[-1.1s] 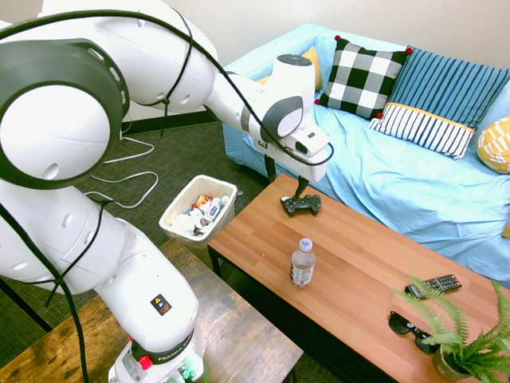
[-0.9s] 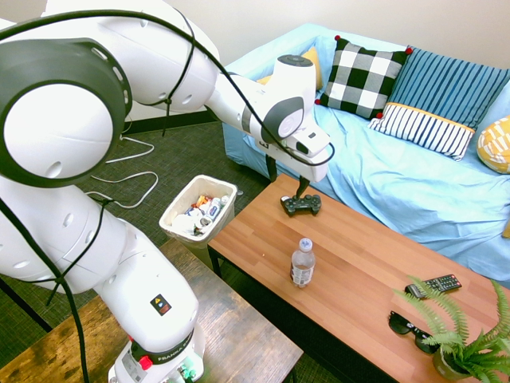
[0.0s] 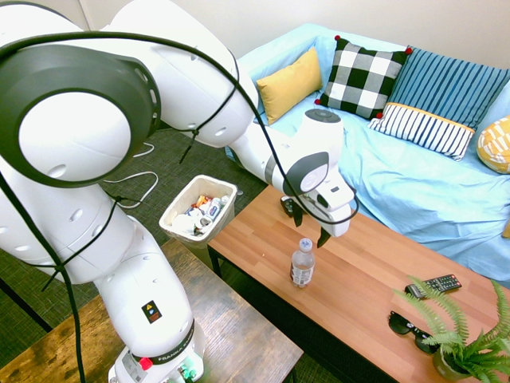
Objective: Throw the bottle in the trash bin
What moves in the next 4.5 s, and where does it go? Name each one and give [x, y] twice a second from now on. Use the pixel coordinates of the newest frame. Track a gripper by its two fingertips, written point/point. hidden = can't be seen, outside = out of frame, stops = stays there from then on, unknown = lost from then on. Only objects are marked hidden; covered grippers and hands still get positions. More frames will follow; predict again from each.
clear plastic bottle: [303, 264] [303, 264] [303, 264] [302, 263] [303, 254] [288, 217] [233, 174] [192, 171] [195, 173] [197, 174]
robot gripper: [298, 227]/[318, 247] [289, 242]/[309, 262] [289, 241]/[308, 260] [292, 239]/[307, 254] [297, 232]/[306, 242] [281, 196]/[289, 205] [218, 152]/[228, 160] [174, 150]/[183, 156] [178, 152]/[187, 158] [181, 153]/[190, 159]

